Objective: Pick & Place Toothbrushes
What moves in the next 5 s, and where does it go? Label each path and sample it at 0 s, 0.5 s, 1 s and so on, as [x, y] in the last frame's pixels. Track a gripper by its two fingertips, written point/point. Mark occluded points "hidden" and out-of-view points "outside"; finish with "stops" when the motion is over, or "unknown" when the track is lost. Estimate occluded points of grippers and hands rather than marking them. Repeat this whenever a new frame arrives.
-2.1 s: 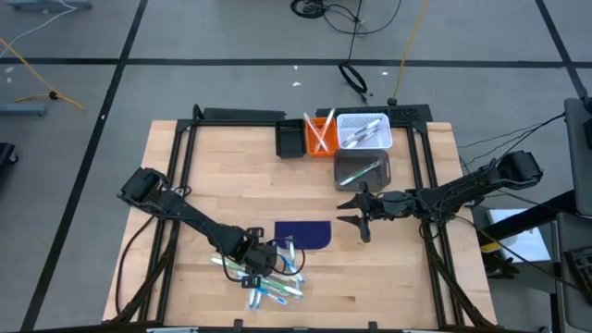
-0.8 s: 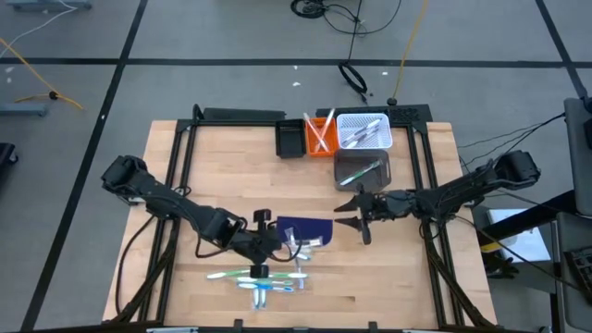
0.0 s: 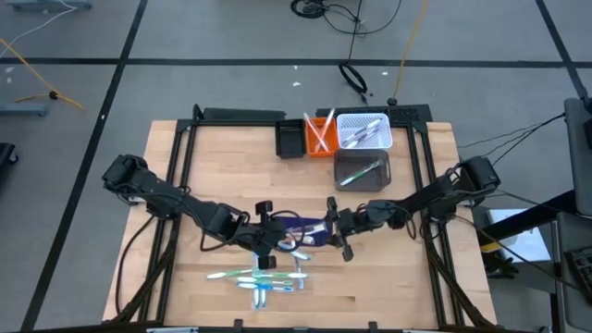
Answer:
orange and white toothbrush: [310, 229] [317, 221] [323, 213] [331, 192] [334, 160] [328, 141] [324, 129] stops
orange and white toothbrush: [311, 240] [315, 243] [319, 246] stops
robot's left gripper: [287, 235]/[287, 236] [287, 235]/[287, 236] [287, 234]/[287, 238] [285, 233]/[285, 238] [287, 228]/[288, 232] [292, 219]/[293, 223] stops
robot's right gripper: [311, 240]/[308, 230] [308, 233]/[307, 230] [308, 227]/[308, 227] [311, 199]/[311, 199] [325, 155]/[325, 155] [332, 125]/[332, 125] [326, 114]/[326, 114] [324, 116]/[324, 116] [324, 122]/[324, 122] [322, 122]/[323, 121] [324, 118]/[329, 114]

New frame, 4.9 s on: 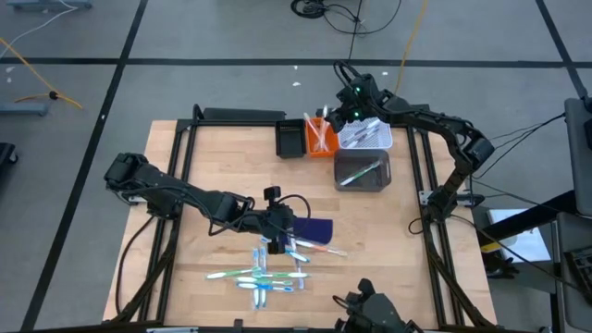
orange and white toothbrush: [321, 248] [321, 248] [321, 248] [321, 248] [321, 248] [321, 248] [321, 246] [325, 233] [330, 220] [337, 189] [338, 187]
robot's left gripper: [296, 217]/[297, 221] [296, 217]/[297, 221] [296, 217]/[297, 221] [295, 217]/[296, 221] [296, 217]/[296, 221] [299, 217]/[299, 221] [300, 212]/[301, 216] [301, 211]/[301, 215] [308, 211]/[309, 215] [318, 201]/[319, 205] [324, 188]/[326, 192]
robot's right gripper: [324, 118]/[329, 114] [319, 130]/[324, 125] [318, 185]/[318, 179] [330, 237]/[329, 228] [335, 252]/[334, 242] [341, 258]/[340, 247] [337, 258]/[338, 248] [338, 255]/[338, 255] [344, 228]/[344, 228] [354, 197]/[354, 197] [353, 194]/[353, 194]

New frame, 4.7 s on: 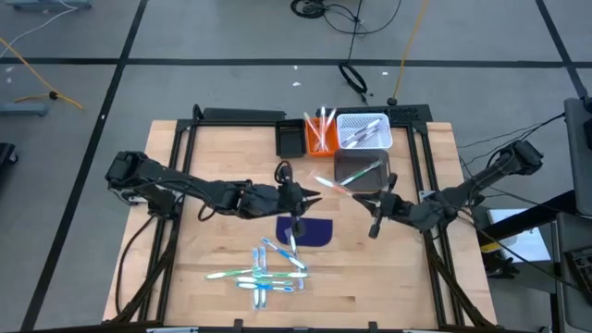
orange and white toothbrush: [338, 188] [338, 187] [336, 188] [332, 188] [330, 188] [329, 186] [326, 176] [319, 147] [316, 134] [318, 129] [322, 128]
robot's left gripper: [321, 193]/[322, 198] [327, 187]/[328, 192] [328, 180]/[330, 189] [331, 181]/[333, 195] [331, 186]/[331, 188] [331, 186]/[331, 187] [327, 175]/[327, 175] [317, 143]/[317, 143] [304, 121]/[305, 122] [318, 114]/[318, 115] [318, 123]/[319, 123]
robot's right gripper: [353, 195]/[353, 195] [353, 194]/[353, 194] [352, 196]/[352, 196] [349, 194]/[349, 194] [345, 193]/[345, 193] [344, 196]/[345, 193] [348, 190]/[353, 180] stops

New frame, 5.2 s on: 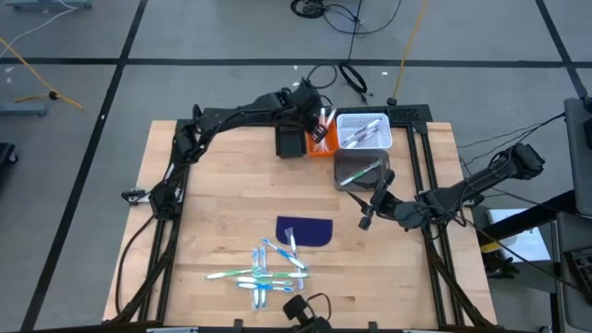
robot's left gripper: [317, 125]/[317, 125] [315, 128]/[315, 129] [315, 130]/[317, 132] [319, 119]/[326, 126] [322, 112]/[330, 120] [325, 103]/[333, 111] [318, 117]/[325, 125] [301, 164]/[305, 175] [285, 203]/[287, 216] [272, 230]/[273, 243] [274, 232]/[275, 245]

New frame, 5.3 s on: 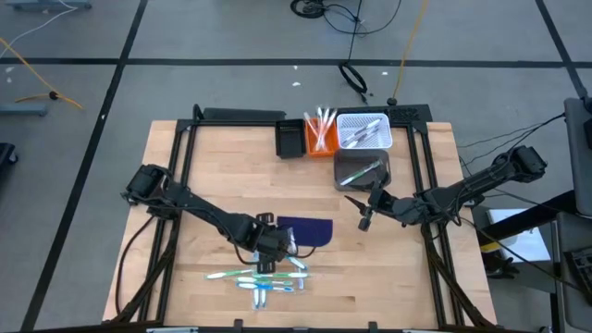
blue and white toothbrush: [284, 253] [283, 254] [286, 249] [297, 231] [313, 214] [319, 198] [325, 185] [324, 182] [316, 164] [300, 141] [294, 135]
robot's left gripper: [275, 239]/[275, 251] [274, 241]/[274, 253] [272, 244]/[273, 251] [270, 245]/[270, 245] [300, 219]/[300, 219] [311, 199]/[311, 199] [314, 193]/[314, 193] [314, 192]/[315, 194] [294, 188]/[296, 196] [289, 198]/[292, 206] [288, 197]/[291, 205]
robot's right gripper: [345, 195]/[349, 186] [345, 195]/[349, 186] [345, 195]/[349, 186] [344, 199]/[347, 190] [336, 208]/[337, 199] [326, 204]/[326, 195] [321, 190]/[322, 181] [321, 184]/[322, 183] [315, 160]/[316, 159] [299, 132]/[299, 131] [289, 122]/[289, 121]

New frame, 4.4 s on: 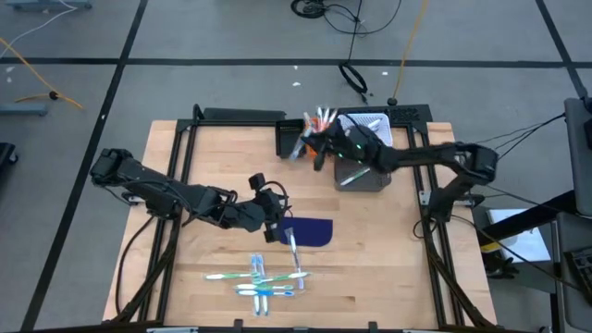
blue and white toothbrush: [302, 142] [295, 136] [289, 130] [292, 129] stops
robot's left gripper: [290, 197]/[292, 205] [289, 197]/[291, 205] [288, 196]/[291, 204] [288, 195]/[291, 203] [288, 195]/[291, 203] [288, 191]/[291, 199] [287, 191]/[290, 199] [275, 191]/[278, 198] [263, 204]/[266, 211] [255, 214]/[258, 221] [261, 217]/[265, 223]
robot's right gripper: [302, 136]/[303, 135] [291, 119]/[291, 119] [289, 124]/[289, 123] [288, 126]/[291, 123] [293, 121]/[299, 115] [295, 126]/[301, 120] [292, 132]/[298, 126] [282, 148]/[286, 141] [287, 201]/[287, 192] [300, 242]/[301, 231] [305, 257]/[307, 248]

